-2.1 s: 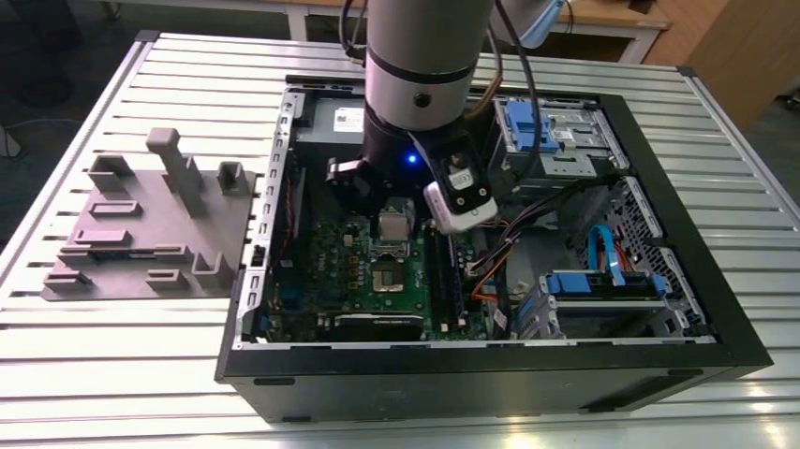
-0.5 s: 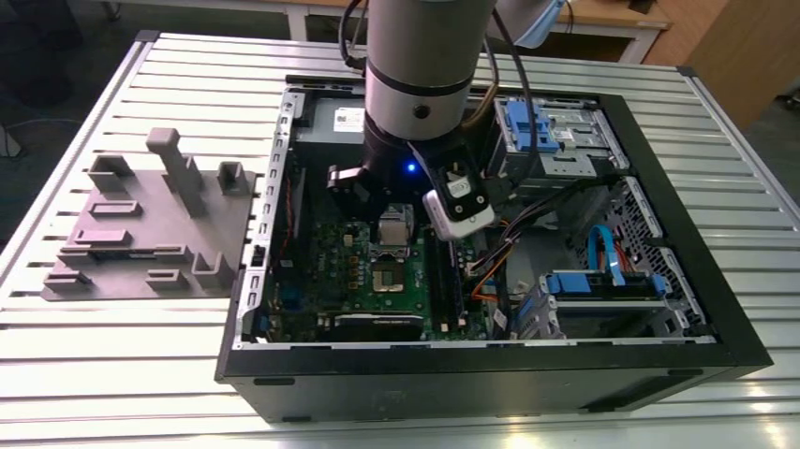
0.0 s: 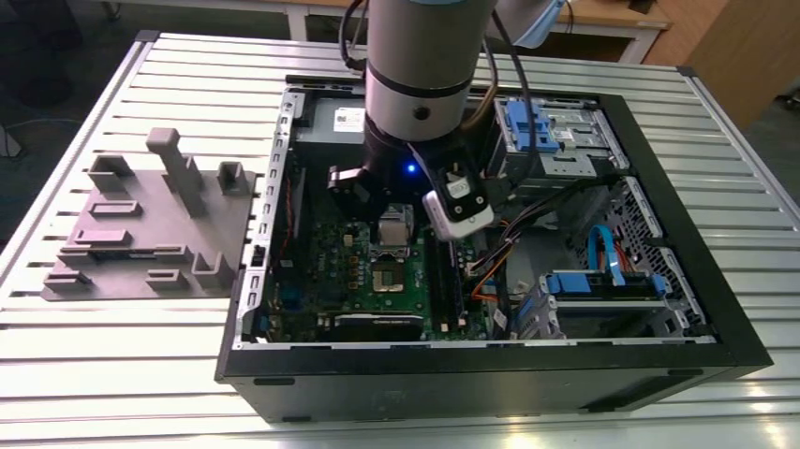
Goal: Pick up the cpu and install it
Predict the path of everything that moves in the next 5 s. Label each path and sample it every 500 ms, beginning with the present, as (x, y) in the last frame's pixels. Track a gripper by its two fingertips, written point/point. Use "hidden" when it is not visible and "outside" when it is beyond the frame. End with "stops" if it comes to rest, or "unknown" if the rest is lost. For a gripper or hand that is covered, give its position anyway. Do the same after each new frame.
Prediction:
silver square CPU: (394, 232) (394, 236) (394, 238) (395, 241) (395, 243) (395, 245) (395, 248) (395, 250) (395, 253) stops
gripper: (412, 240)/(379, 240) (412, 243)/(379, 242) (412, 246)/(380, 245) (414, 247)/(381, 247) (414, 248)/(382, 248) (414, 249)/(382, 248) (414, 249)/(382, 248) (414, 255)/(381, 255) (413, 261)/(381, 260) stops

